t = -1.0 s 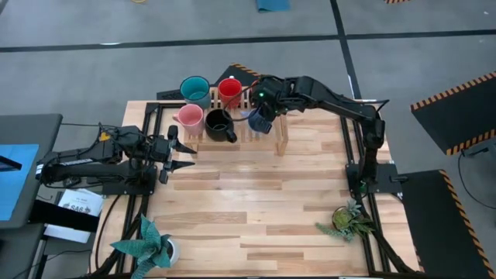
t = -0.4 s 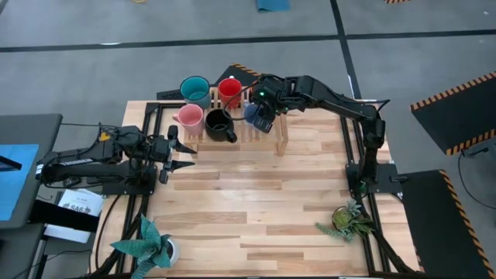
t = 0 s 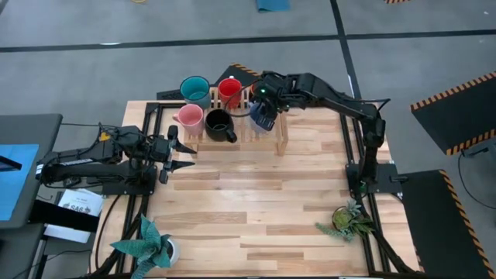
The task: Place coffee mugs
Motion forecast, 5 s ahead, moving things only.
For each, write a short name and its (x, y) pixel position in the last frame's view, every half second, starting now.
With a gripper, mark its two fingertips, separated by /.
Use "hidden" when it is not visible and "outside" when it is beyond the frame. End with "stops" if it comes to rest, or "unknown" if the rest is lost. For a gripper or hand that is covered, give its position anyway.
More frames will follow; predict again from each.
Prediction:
robot's left gripper: (196, 154)/(195, 163) (197, 152)/(195, 161) (196, 148)/(195, 158) (196, 148)/(195, 158) (196, 153)/(195, 162) (190, 166)/(190, 166) (188, 175)/(188, 175) (192, 176)/(192, 176) (193, 169)/(193, 169) stops
robot's right gripper: (262, 113)/(266, 105) (267, 116)/(269, 108) (284, 132)/(286, 124) (301, 159)/(301, 154) (307, 155)/(307, 155) (307, 155)/(307, 155) (307, 155)/(307, 155) (307, 155)/(307, 155) (309, 160)/(309, 160) (309, 166)/(309, 166) (311, 166)/(311, 166)

